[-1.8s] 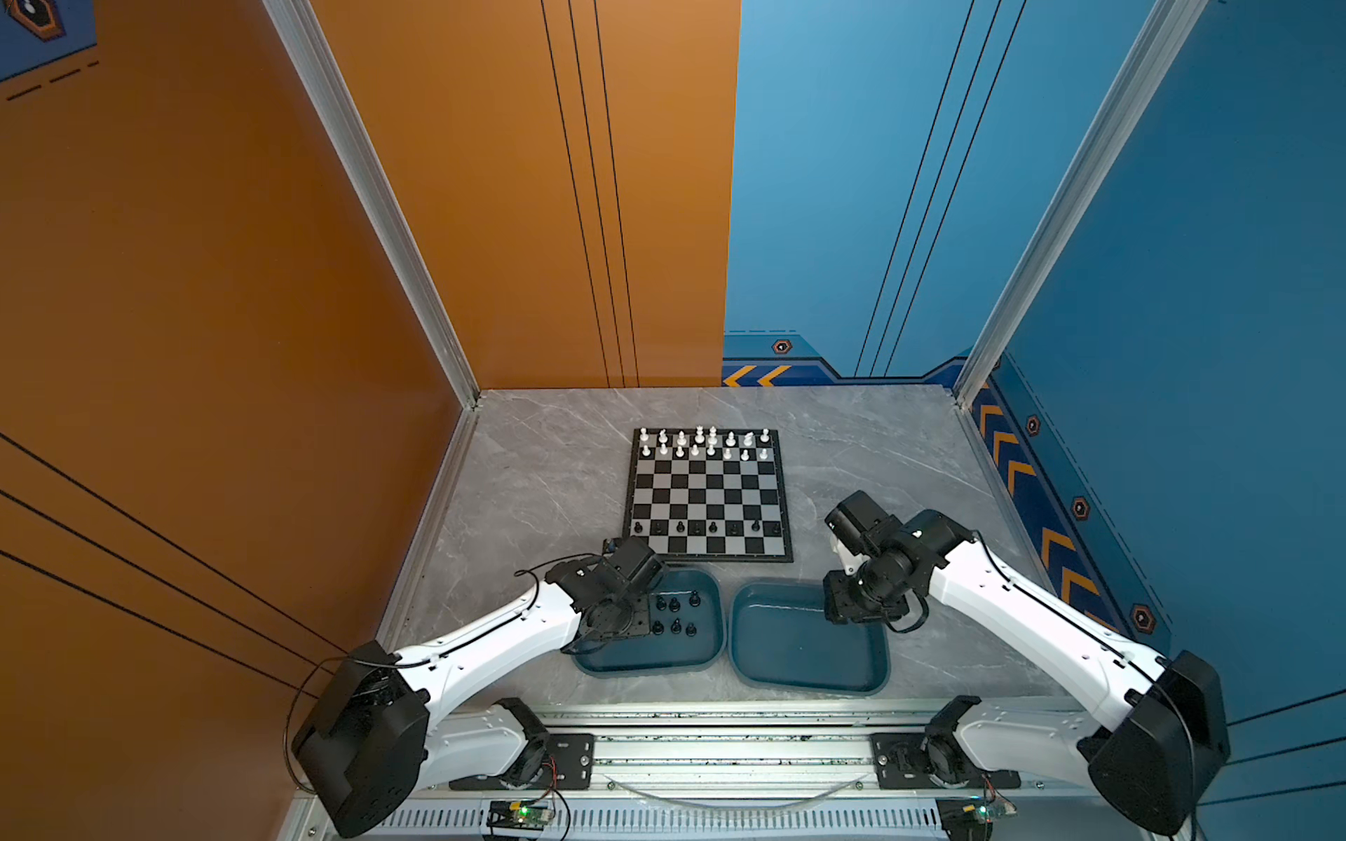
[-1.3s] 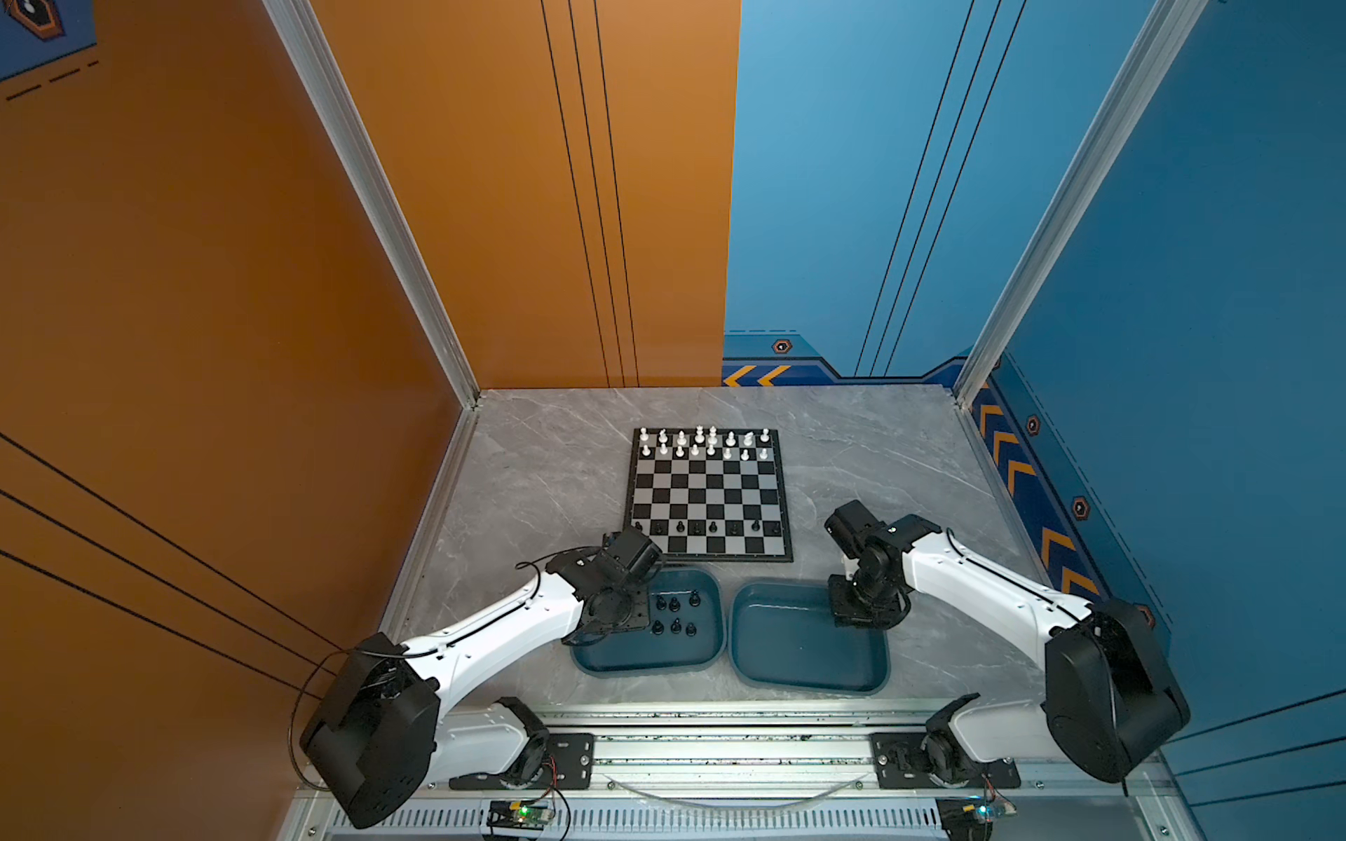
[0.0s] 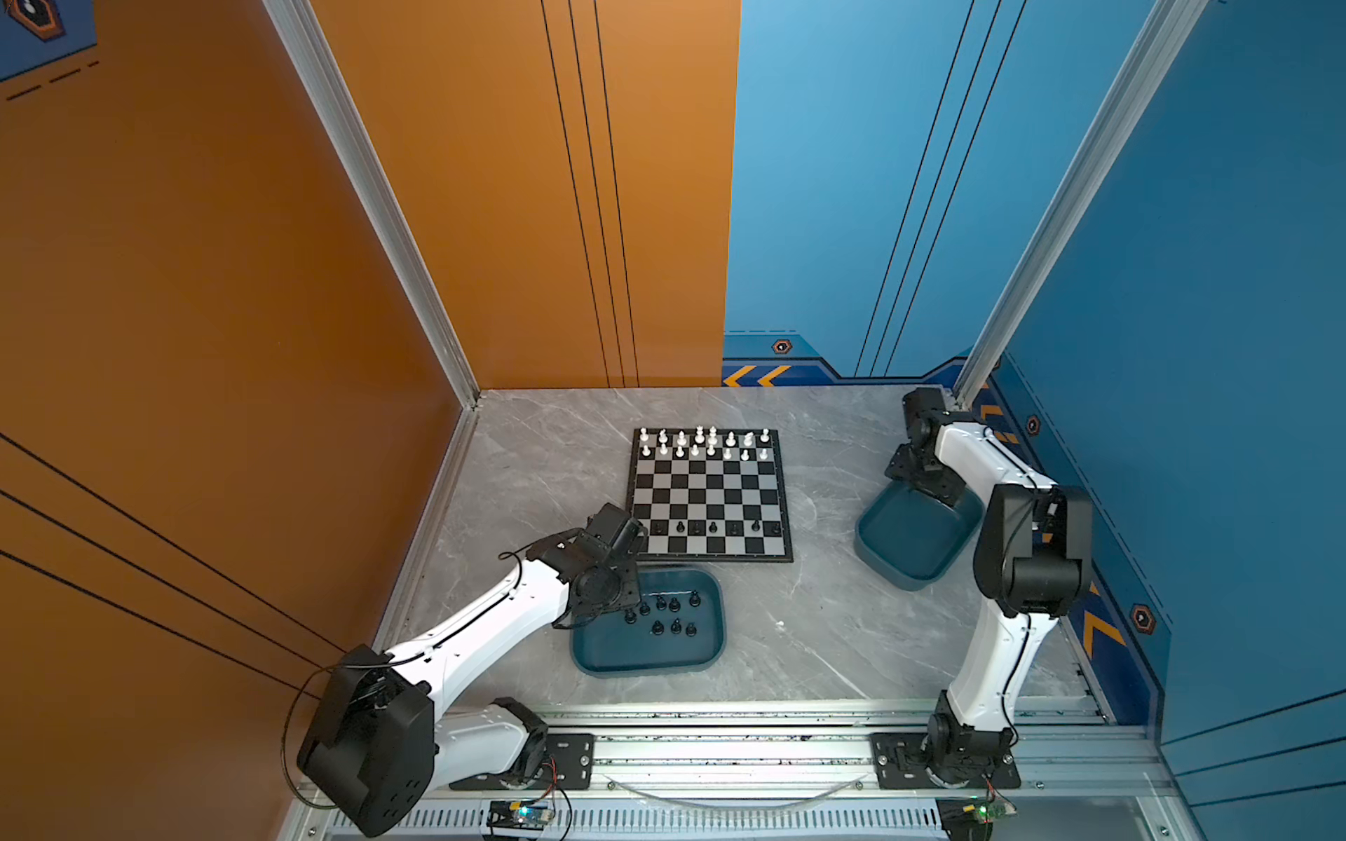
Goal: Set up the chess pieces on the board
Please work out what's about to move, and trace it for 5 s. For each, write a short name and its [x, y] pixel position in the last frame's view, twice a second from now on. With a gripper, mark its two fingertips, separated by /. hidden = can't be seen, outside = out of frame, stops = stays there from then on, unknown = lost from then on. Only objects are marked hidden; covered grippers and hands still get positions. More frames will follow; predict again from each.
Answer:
robot's left gripper: [610, 598]/[632, 593] [618, 603]/[643, 600] [617, 611]/[641, 608] [622, 612]/[642, 610] [628, 613]/[637, 612] [631, 610]/[637, 609] [631, 595]/[638, 594] [643, 549]/[650, 548] [679, 521]/[685, 521] [709, 527]/[715, 528] [719, 531]/[724, 532]
robot's right gripper: [903, 477]/[943, 497] [833, 465]/[887, 481] [812, 488]/[867, 499] [815, 492]/[872, 503] [820, 492]/[877, 503] [823, 491]/[880, 502] [824, 486]/[880, 497] [828, 485]/[884, 498] [840, 481]/[896, 497] [856, 484]/[912, 501] [865, 488]/[922, 507]

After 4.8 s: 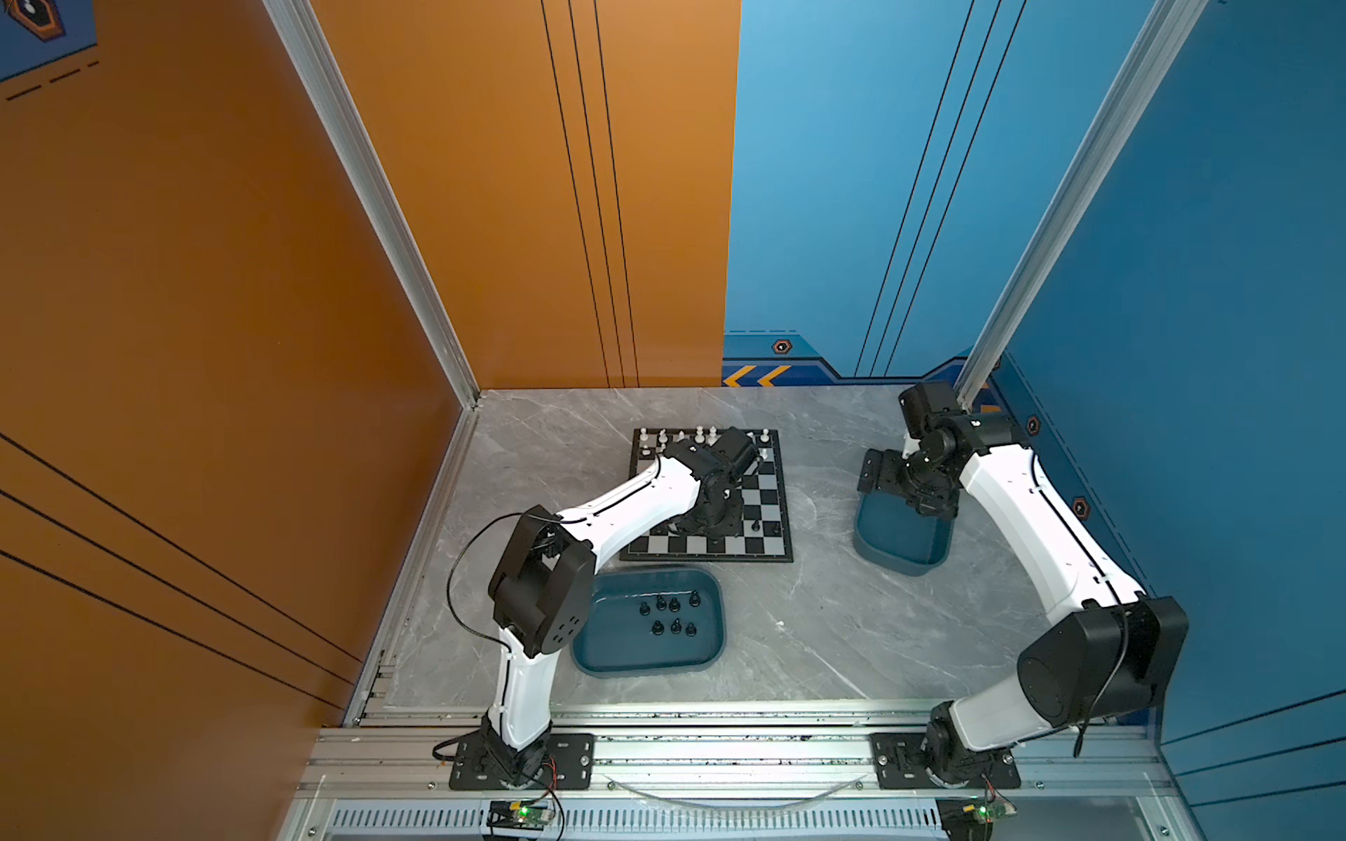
robot's left gripper: [715, 531]/[721, 532] [722, 530]/[728, 531] [724, 536]/[729, 537] [720, 540]/[725, 541] [716, 542]/[721, 543] [714, 538]/[720, 539] [712, 536]/[720, 537] [708, 536]/[722, 538] [708, 528]/[725, 531] [693, 488]/[716, 489] [582, 557]/[608, 551]

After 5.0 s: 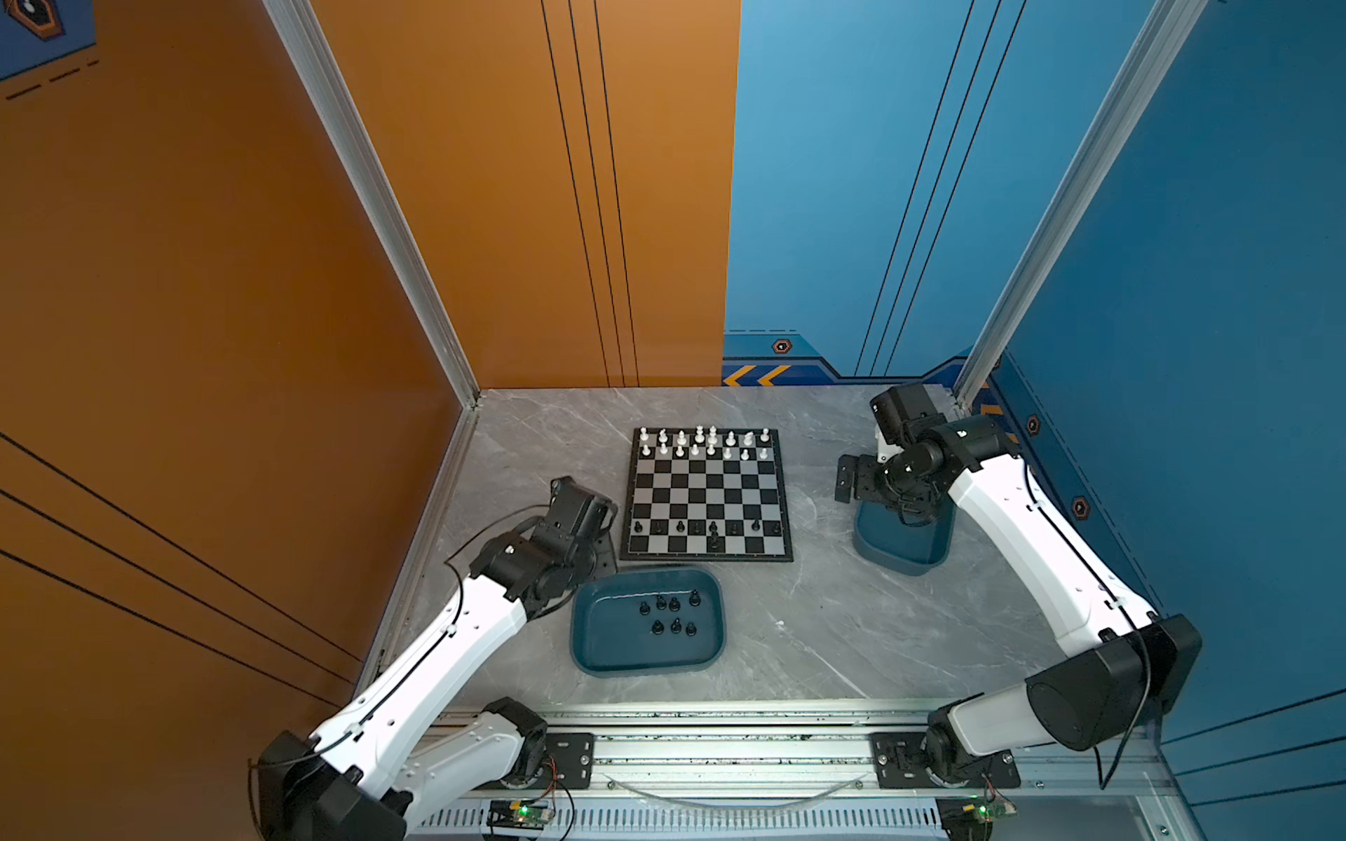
robot's left gripper: [582, 558]/[608, 551] [611, 604]/[638, 599] [670, 574]/[696, 575] [692, 583]/[712, 585] [696, 587]/[713, 590] [697, 588]/[713, 591] [701, 588]/[711, 590] [703, 588]/[709, 589] [701, 575]/[707, 576] [685, 537]/[691, 538] [685, 535]/[690, 536]
robot's right gripper: [837, 493]/[896, 504] [812, 499]/[870, 506] [818, 500]/[877, 508] [831, 501]/[891, 511] [845, 505]/[906, 517] [851, 506]/[912, 520] [856, 508]/[917, 523] [856, 509]/[917, 525] [856, 509]/[917, 525] [849, 504]/[909, 518] [848, 500]/[909, 515]

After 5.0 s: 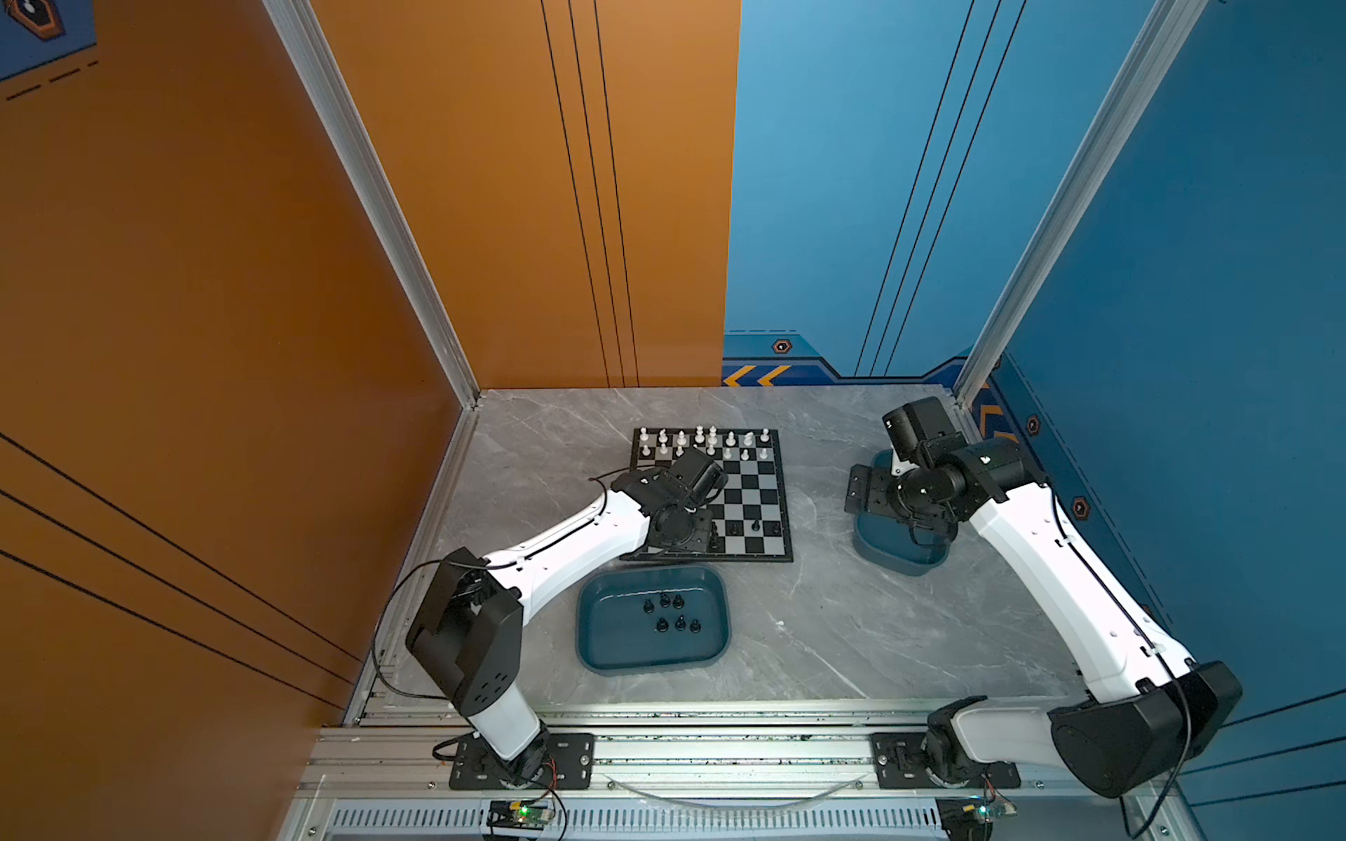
robot's left gripper: [685, 535]/[690, 536] [695, 534]/[700, 535] [699, 529]/[704, 530] [699, 528]/[703, 529] [699, 529]/[704, 530] [698, 529]/[706, 530] [694, 529]/[708, 531] [688, 516]/[704, 518] [640, 539]/[657, 539] [619, 599]/[637, 597] [646, 583]/[664, 583]
robot's right gripper: [848, 500]/[909, 515] [848, 495]/[909, 510] [848, 491]/[908, 505] [845, 488]/[905, 502] [844, 488]/[905, 502] [845, 488]/[905, 502] [843, 485]/[903, 498] [843, 485]/[903, 498] [830, 487]/[889, 498] [816, 493]/[875, 499] [821, 496]/[880, 503]

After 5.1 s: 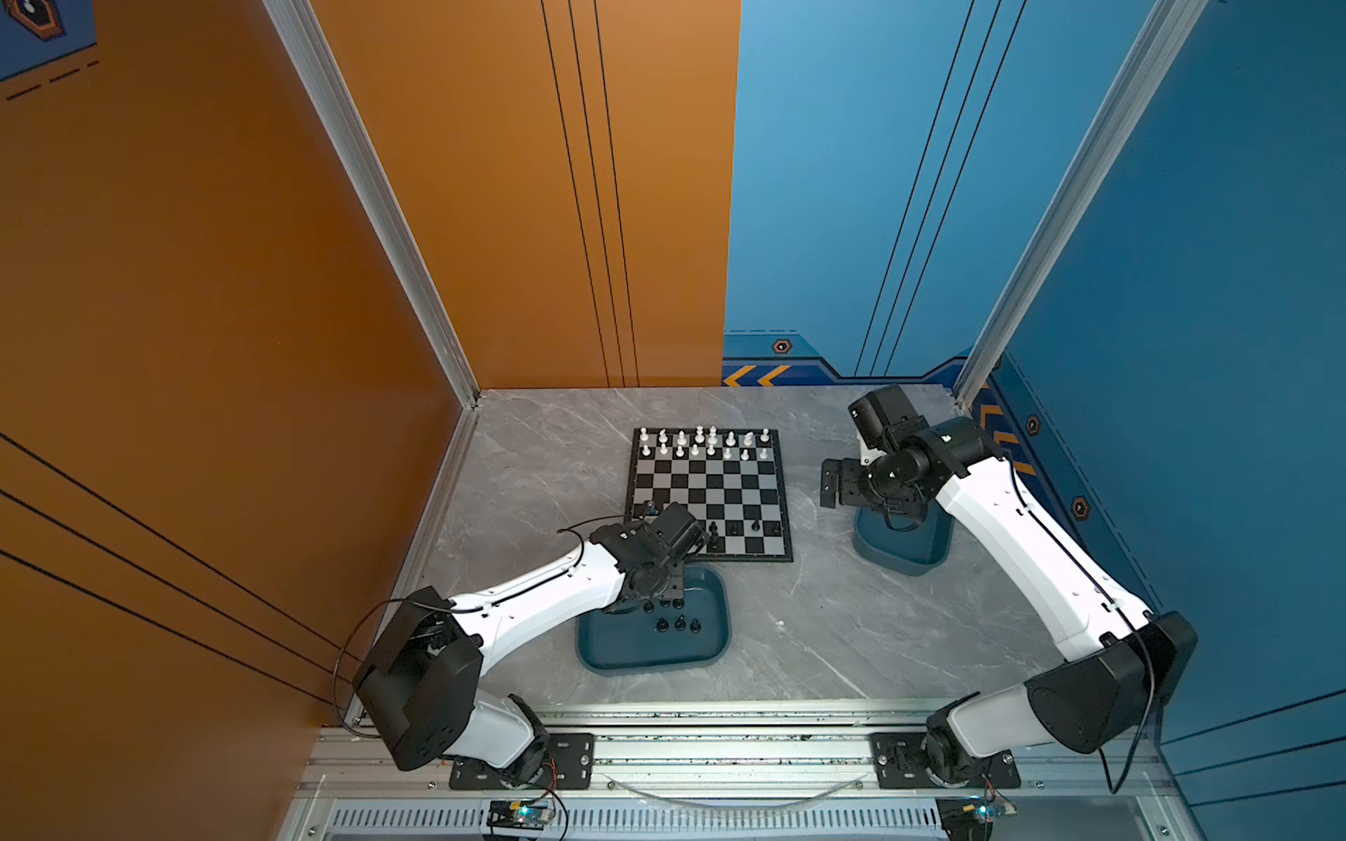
robot's left gripper: [650, 580]/[668, 581] [676, 572]/[693, 573] [682, 585]/[697, 587] [683, 588]/[699, 590] [683, 590]/[698, 592] [681, 590]/[697, 592] [676, 592]/[691, 594] [674, 593]/[689, 595] stops
robot's right gripper: [823, 495]/[883, 503] [827, 494]/[886, 502] [832, 501]/[892, 509] [836, 502]/[896, 511] [837, 502]/[897, 511] [839, 502]/[899, 512] [809, 515]/[867, 520] [787, 529]/[844, 528] stops

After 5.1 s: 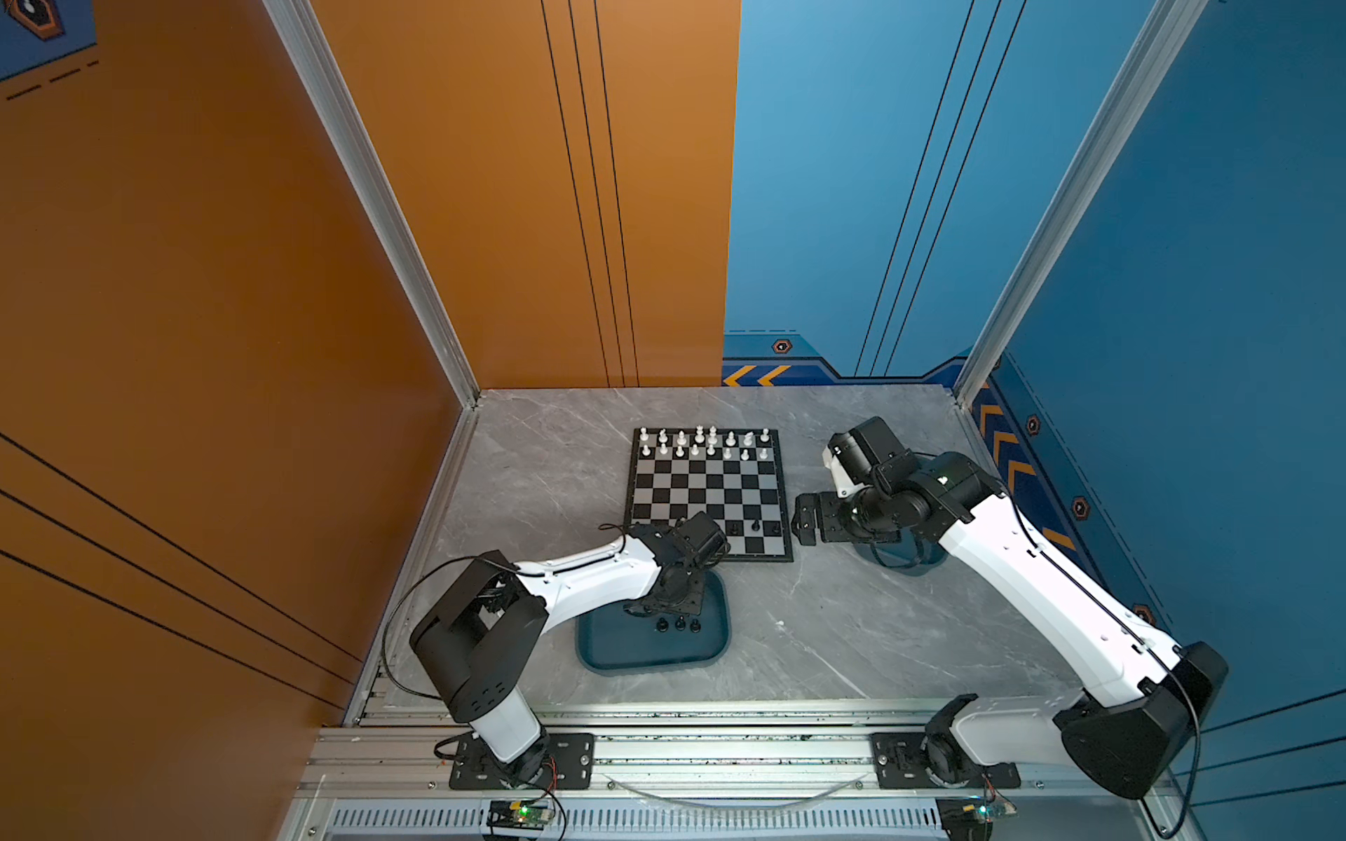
black chess piece: hidden hidden [679, 601] [679, 601] [679, 601] hidden hidden hidden [677, 540] stops
robot's left gripper: [672, 600]/[683, 602] [672, 599]/[684, 602] [679, 592]/[691, 594] [682, 594]/[692, 596] [683, 594]/[690, 596] [683, 595]/[687, 596] [685, 567]/[689, 568] [675, 530]/[680, 531] stops
robot's right gripper: [793, 528]/[851, 528] [797, 528]/[854, 529] [800, 530]/[858, 531] [803, 528]/[861, 530] [804, 526]/[863, 530] [804, 526]/[862, 530] [803, 525]/[861, 528] [798, 519]/[856, 523] [799, 507]/[856, 513] [799, 496]/[855, 504] [797, 493]/[853, 500]

